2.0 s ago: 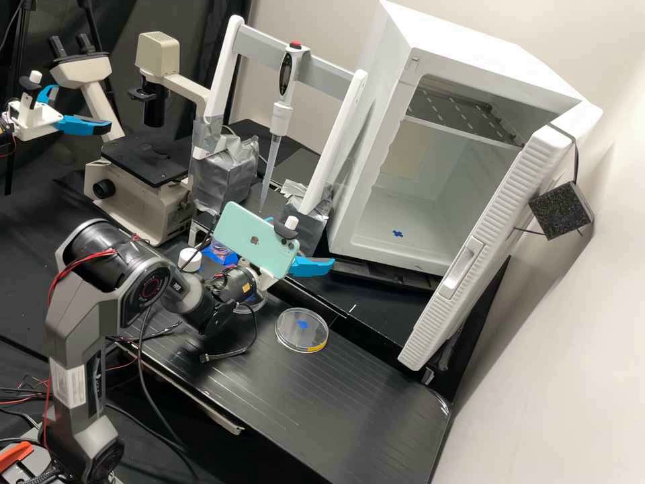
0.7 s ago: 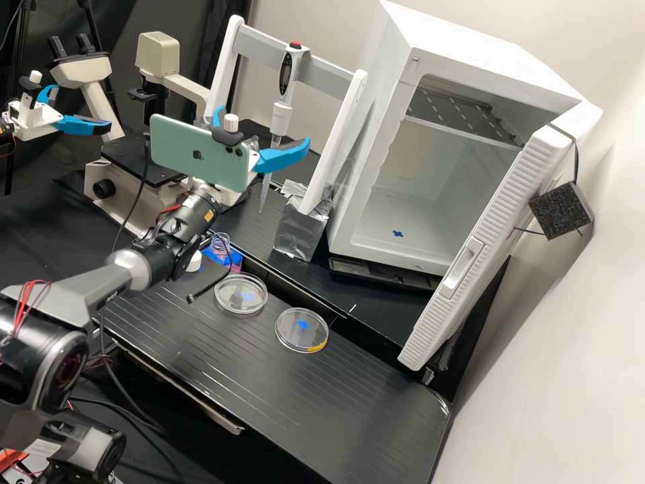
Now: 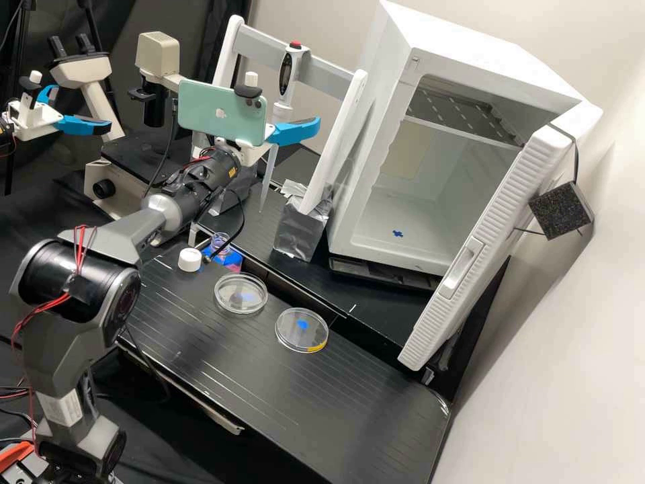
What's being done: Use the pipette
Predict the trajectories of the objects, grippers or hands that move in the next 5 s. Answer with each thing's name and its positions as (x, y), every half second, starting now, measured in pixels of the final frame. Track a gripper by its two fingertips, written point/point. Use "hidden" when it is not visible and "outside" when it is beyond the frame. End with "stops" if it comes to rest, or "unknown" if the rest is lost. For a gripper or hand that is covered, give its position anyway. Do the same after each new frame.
robot's right gripper: (315, 123)/(244, 101) (300, 117)/(278, 111) (308, 115)/(286, 108) (303, 112)/(281, 105) (326, 125)/(257, 102) (326, 125)/(257, 103) (303, 115)/(281, 108) (303, 115)/(280, 107) (298, 111)/(275, 104) (295, 111)/(272, 104) (292, 105)/(269, 97)

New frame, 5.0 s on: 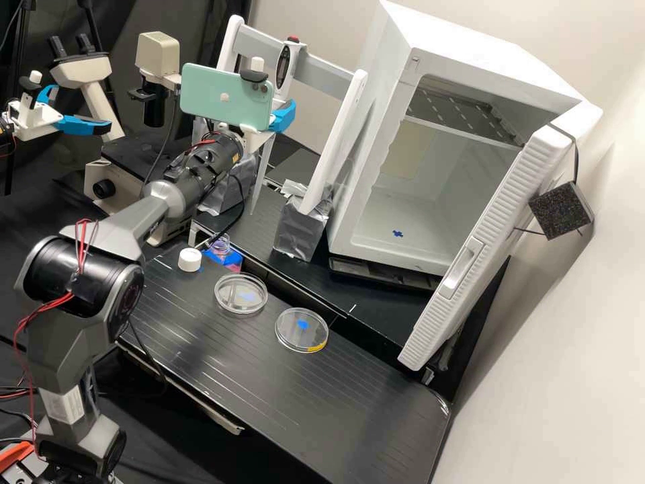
white pipette with red button: (275, 116) (279, 105) (286, 105) (276, 115) (265, 134) (259, 146) (257, 156) (252, 170) (241, 185) (232, 196) (236, 194)
robot's right gripper: (292, 105)/(269, 97) (298, 94)/(275, 84) (306, 98)/(283, 84) (292, 113)/(268, 97) (282, 133)/(259, 119) (276, 142)/(253, 129) (274, 149)/(251, 135) (271, 169)/(249, 155) (255, 181)/(233, 167) (246, 199)/(226, 187) (248, 193)/(227, 180)

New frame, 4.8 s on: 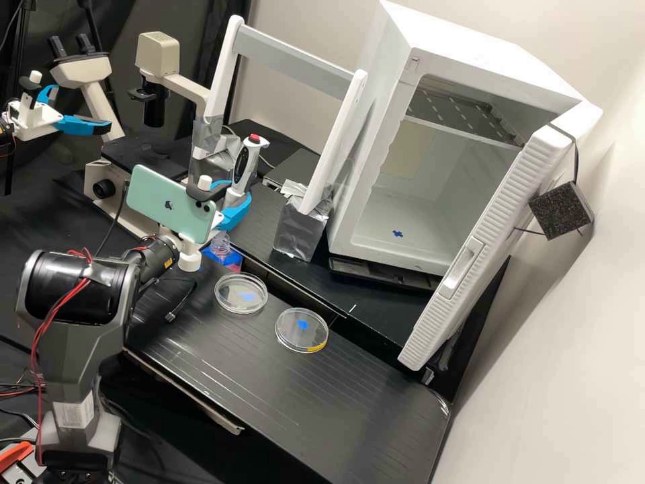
white pipette with red button: (233, 202) (242, 183) (250, 169) (262, 180) (284, 223) (282, 232) (281, 234) (251, 163) (243, 114) (255, 111) (254, 101)
robot's right gripper: (246, 199)/(226, 187) (257, 179)/(235, 164) (264, 166)/(242, 149) (278, 175)/(256, 154) (310, 219)/(288, 194) (304, 232)/(280, 209) (304, 232)/(280, 210) (275, 170)/(247, 154) (255, 92)/(226, 83) (276, 98)/(252, 89) (272, 85)/(247, 75)

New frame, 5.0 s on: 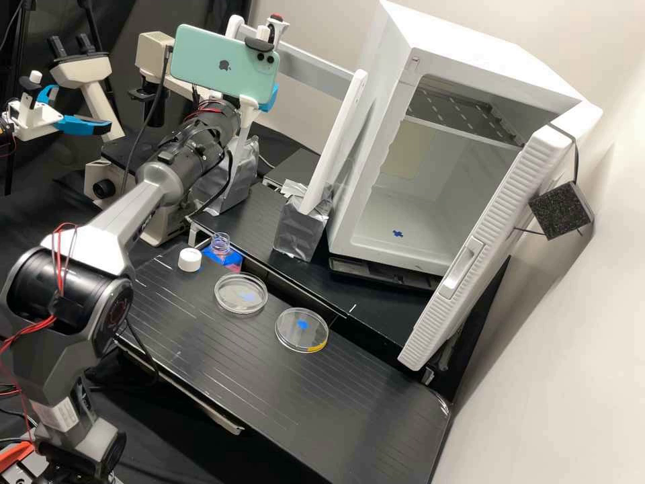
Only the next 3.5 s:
white pipette with red button: (254, 101) (267, 98) (268, 110) (269, 119) stops
robot's right gripper: (272, 85)/(247, 75) (287, 82)/(263, 72) (288, 98)/(265, 87) (314, 116)/(242, 86) (313, 97)/(237, 73) (294, 104)/(214, 74) (315, 163)/(238, 107) unknown

